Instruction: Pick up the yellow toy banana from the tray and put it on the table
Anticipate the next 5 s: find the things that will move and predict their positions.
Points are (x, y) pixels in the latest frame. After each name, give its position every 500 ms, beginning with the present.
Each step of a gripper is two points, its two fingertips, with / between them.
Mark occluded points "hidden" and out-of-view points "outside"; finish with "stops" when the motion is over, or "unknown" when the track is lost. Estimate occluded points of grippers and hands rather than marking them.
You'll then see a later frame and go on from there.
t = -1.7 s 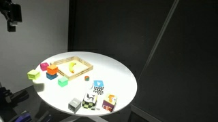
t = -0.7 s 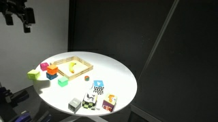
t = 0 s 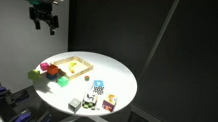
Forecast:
gripper: (51, 35)/(38, 30) (63, 35)/(51, 31) (70, 39)/(58, 36) (75, 43)/(64, 40) (75, 43)/(65, 41) (75, 43)/(65, 41) (76, 45)/(65, 44) (76, 50)/(67, 48) (78, 52)/(68, 51) (78, 57)/(68, 56) (77, 61)/(67, 60)

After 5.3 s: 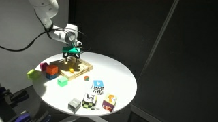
yellow toy banana: (72, 67) (72, 67) (72, 67) (72, 67) (72, 67) (73, 65) (75, 64) (75, 61) (76, 57) (75, 55) (72, 56)
gripper: (76, 62)/(67, 62) (76, 64)/(67, 63) (76, 64)/(67, 64) (77, 65)/(68, 65) (76, 66)/(69, 66) (75, 66)/(72, 66) (77, 64)/(73, 64) (77, 61)/(73, 60) (77, 56)/(73, 56) (76, 55)/(73, 54) (73, 56)/(69, 55)

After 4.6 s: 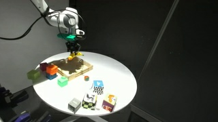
yellow toy banana: (75, 55) (72, 56) (68, 58) (73, 60) (77, 64) (77, 66) (77, 69) (76, 73) (76, 78) (77, 80) (78, 82)
gripper: (76, 55)/(72, 54) (72, 56)/(68, 55) (69, 58)/(66, 56) (74, 60)/(71, 58) (78, 64)/(75, 62) (78, 69)/(75, 67) (78, 69)/(75, 67) (77, 72)/(74, 70) (77, 78)/(74, 76) (78, 80)/(75, 78) (78, 82)/(76, 80)

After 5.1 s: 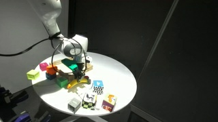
gripper: (79, 82)/(76, 80) (79, 83)/(77, 81) (79, 84)/(78, 81) (80, 84)/(80, 81) (80, 85)/(80, 81) (80, 84)/(78, 78) (79, 81)/(74, 75) (77, 76)/(70, 71) (73, 70)/(66, 65) (69, 65)/(61, 60) (65, 62)/(57, 57)

